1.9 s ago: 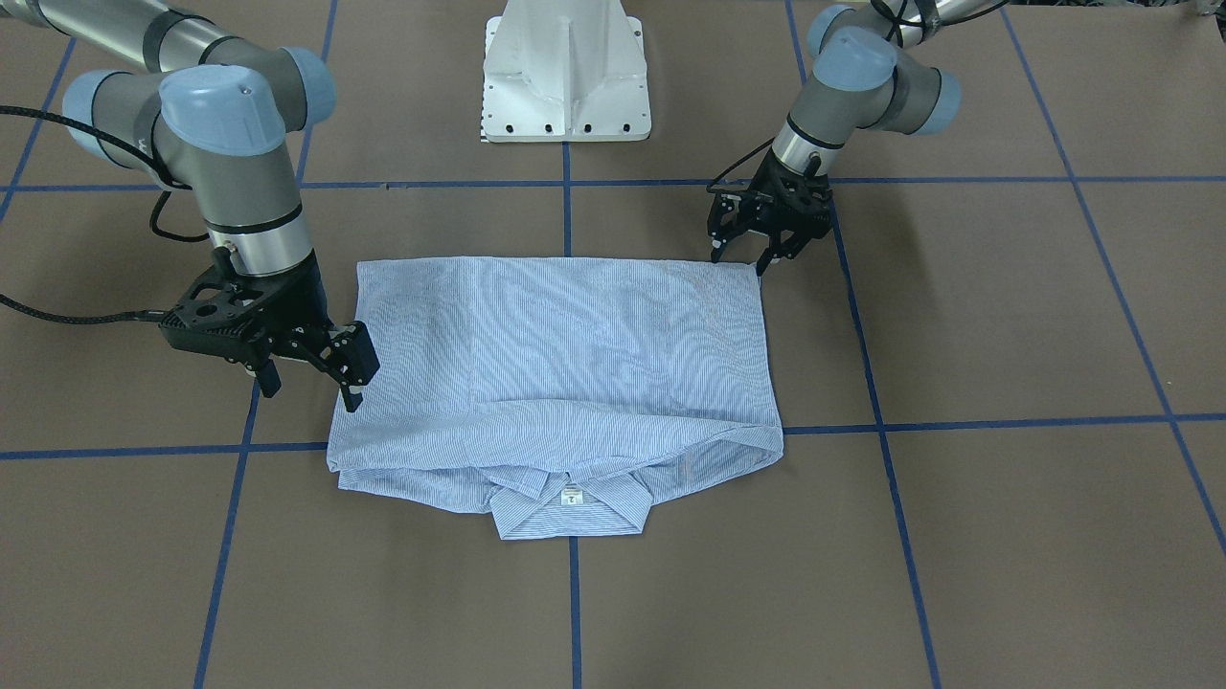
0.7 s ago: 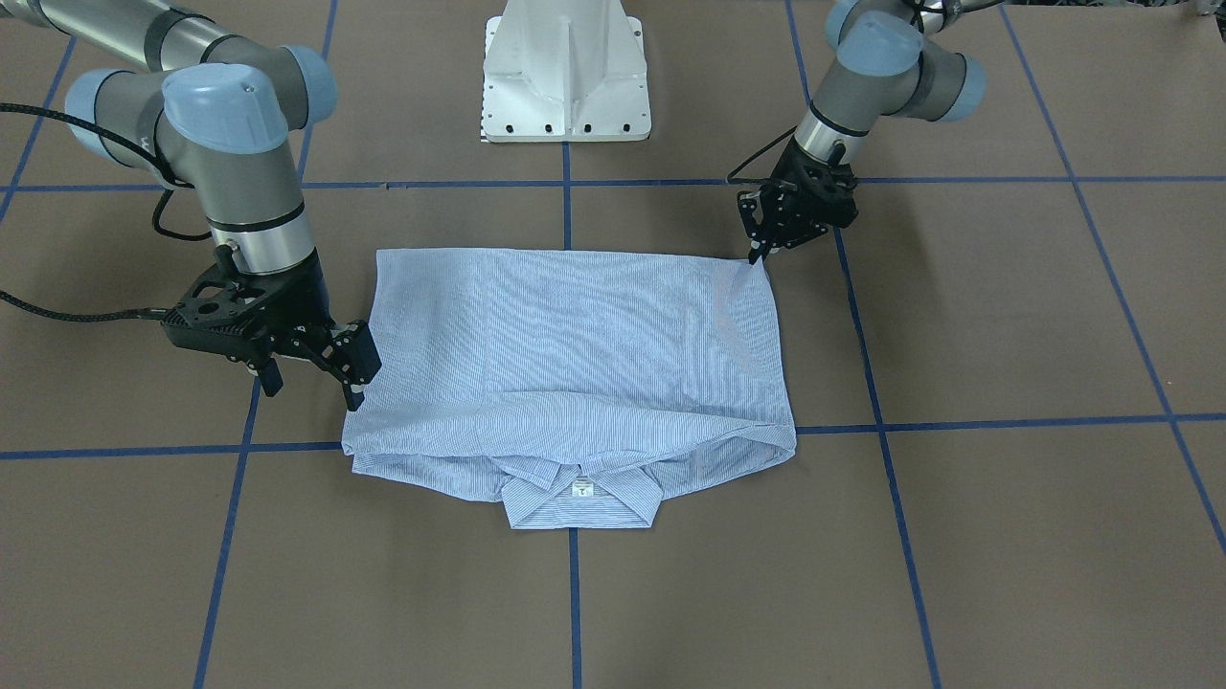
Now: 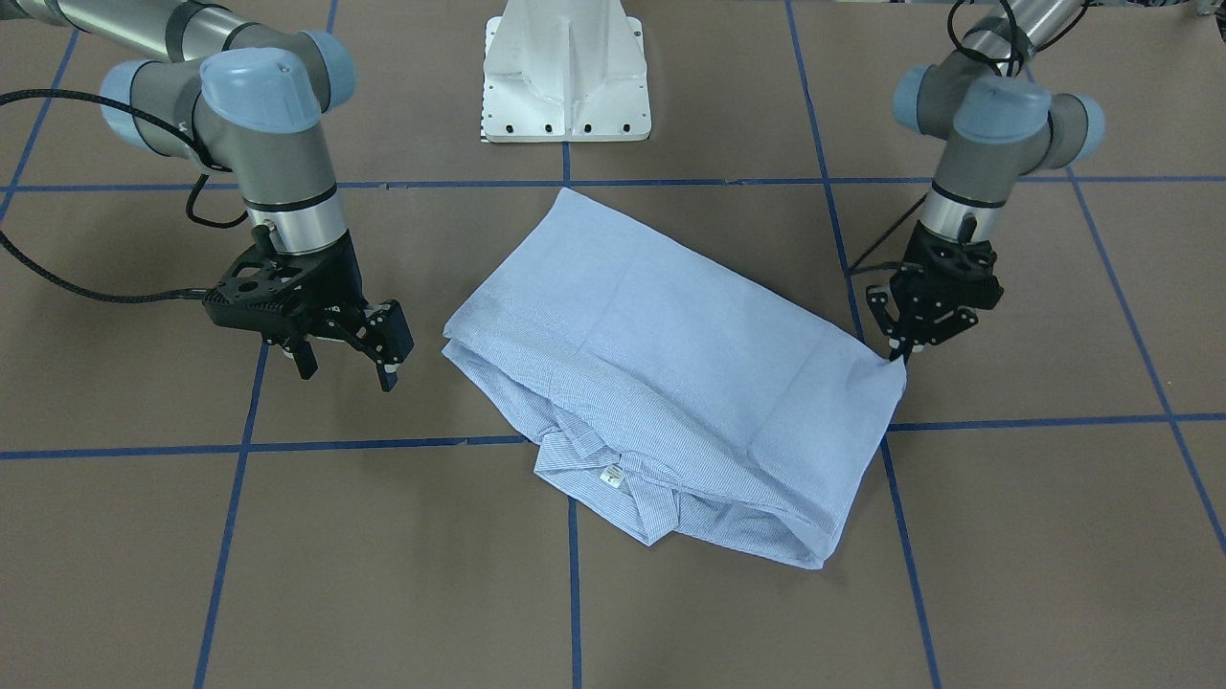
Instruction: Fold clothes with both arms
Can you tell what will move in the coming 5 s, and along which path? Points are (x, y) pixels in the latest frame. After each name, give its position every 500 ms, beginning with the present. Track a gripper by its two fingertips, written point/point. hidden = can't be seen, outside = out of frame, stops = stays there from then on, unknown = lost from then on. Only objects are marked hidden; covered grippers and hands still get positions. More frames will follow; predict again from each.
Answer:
light blue striped shirt: (670, 379) (701, 431) (720, 465) stops
robot's left gripper: (892, 362)/(890, 362) (915, 553)/(913, 552) (917, 603)/(895, 599) (944, 560)/(861, 538) (949, 546)/(866, 524) (951, 542)/(868, 520) (954, 538)/(871, 516) (956, 533)/(874, 511) (956, 533)/(874, 511) (954, 532)/(871, 509) (909, 473)/(833, 450)
robot's right gripper: (386, 387)/(313, 376) (438, 352)/(366, 345) (486, 327)/(415, 320) (547, 292)/(482, 277) (603, 304)/(546, 279) (601, 305)/(558, 284) (596, 307)/(558, 289) (591, 309)/(557, 292) (584, 303)/(570, 296) (583, 295)/(580, 293) (580, 278)/(578, 277)

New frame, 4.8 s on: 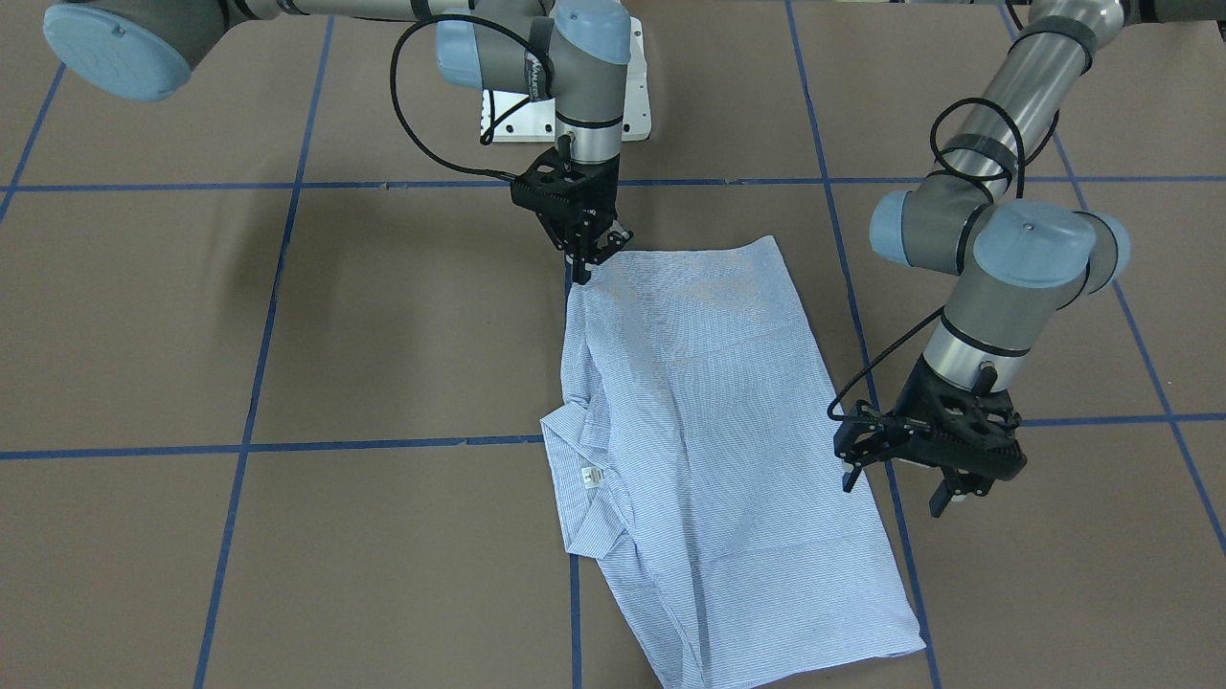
light blue striped shirt: (718, 463) (716, 462) (715, 461) (715, 461) (713, 461) (705, 457) (672, 427) (630, 376) (610, 334) (589, 292) (578, 283)
robot's left gripper: (929, 510)/(848, 487) (864, 378)/(796, 355) (826, 288)/(766, 271) (789, 267)/(739, 258) (770, 267)/(745, 262) (751, 257)/(740, 255) (705, 228)/(704, 228) (637, 151)/(636, 151) (648, 83)/(648, 83) (657, 97)/(656, 96) (664, 183)/(664, 183)
robot's right gripper: (582, 282)/(580, 281) (578, 276)/(576, 275) (572, 280)/(570, 279) (572, 279)/(570, 278) (571, 278)/(569, 277) (567, 277)/(565, 276) (524, 262)/(522, 261) (472, 183)/(470, 183) (453, 73)/(450, 73) (467, 112)/(464, 111) (474, 209)/(472, 208)

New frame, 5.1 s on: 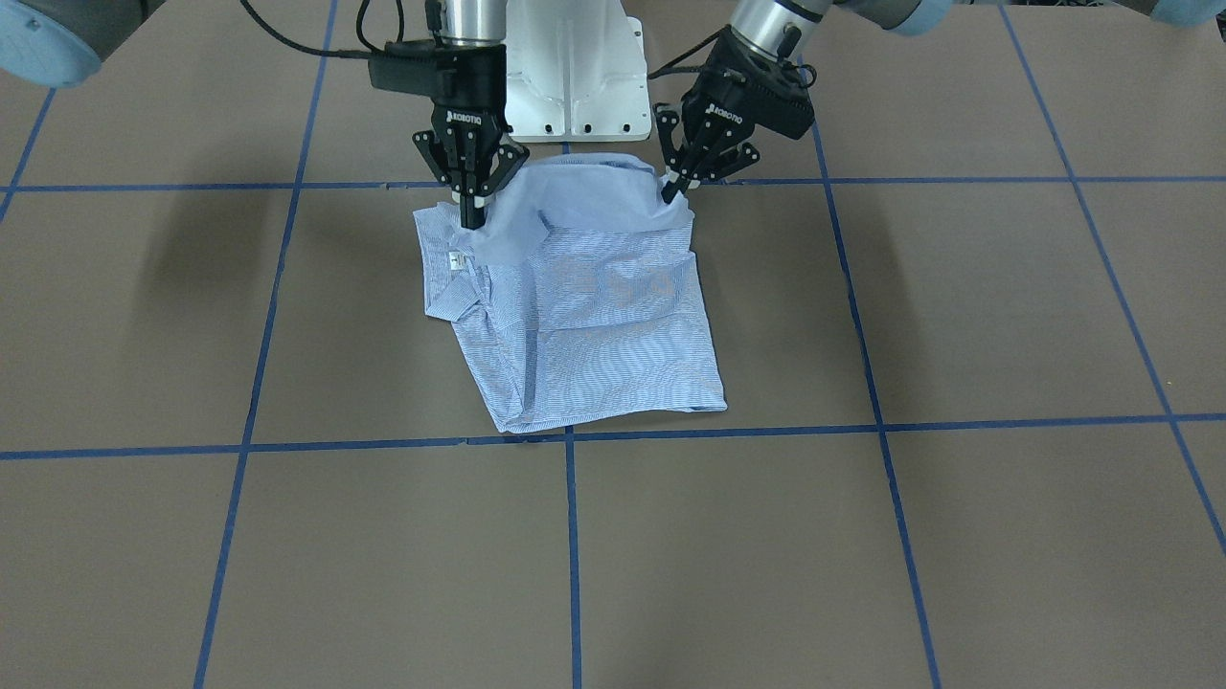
light blue striped shirt: (579, 291) (583, 323) (599, 351) (608, 366) (604, 370) stops
robot's left gripper: (669, 205)/(668, 205) (687, 330)/(687, 330) (705, 403)/(704, 403) (745, 422)/(720, 417) (814, 419)/(739, 394) (819, 418)/(745, 392) (819, 417)/(744, 392) (819, 416)/(745, 392) (820, 416)/(745, 391) (819, 415)/(744, 390) (838, 388)/(764, 362)
robot's right gripper: (474, 231)/(471, 230) (484, 342)/(482, 341) (497, 389)/(495, 389) (506, 411)/(481, 403) (582, 373)/(513, 358) (590, 359)/(521, 345) (534, 302)/(467, 287) (533, 282)/(471, 268) (526, 315)/(464, 303) (526, 309)/(465, 299) (472, 294)/(399, 282)

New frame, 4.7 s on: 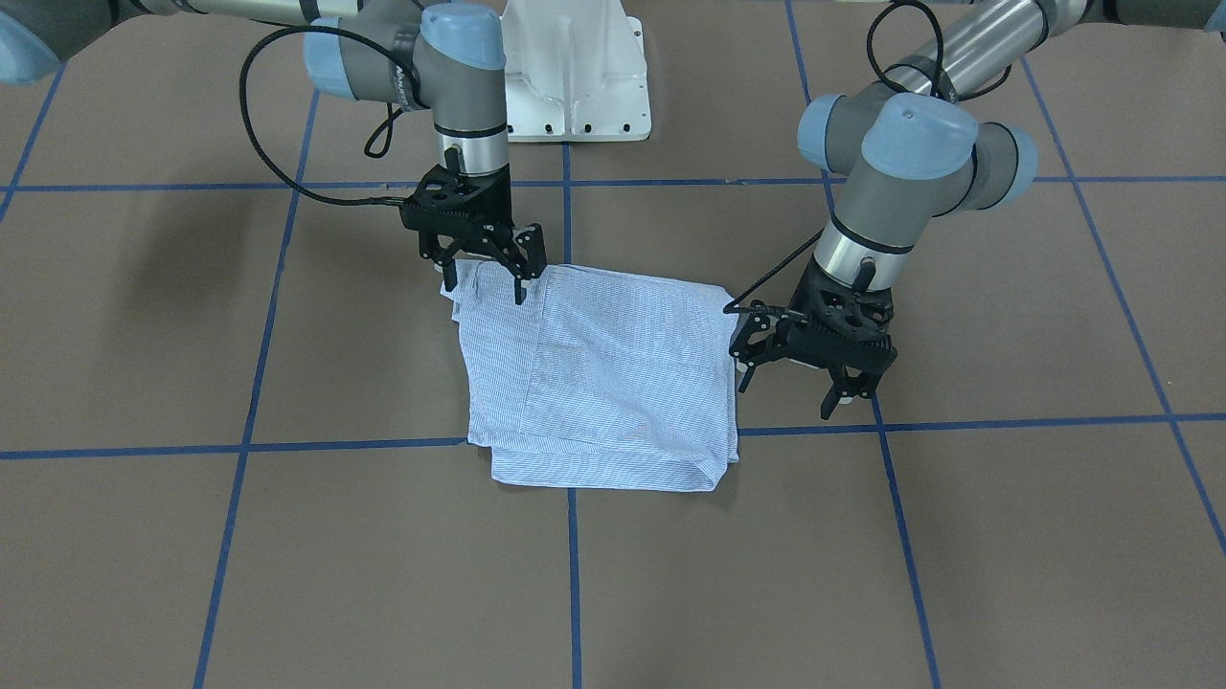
robot's left gripper: (820, 413)/(745, 388) (855, 361)/(782, 335) (956, 298)/(882, 269) (1152, 279)/(1066, 246) outside/(1197, 229) outside/(1216, 223) outside/(1205, 214) outside/(1224, 221) outside outside outside
robot's right gripper: (517, 301)/(453, 289) (431, 305)/(353, 294) (172, 342)/(72, 346) outside outside outside outside stops

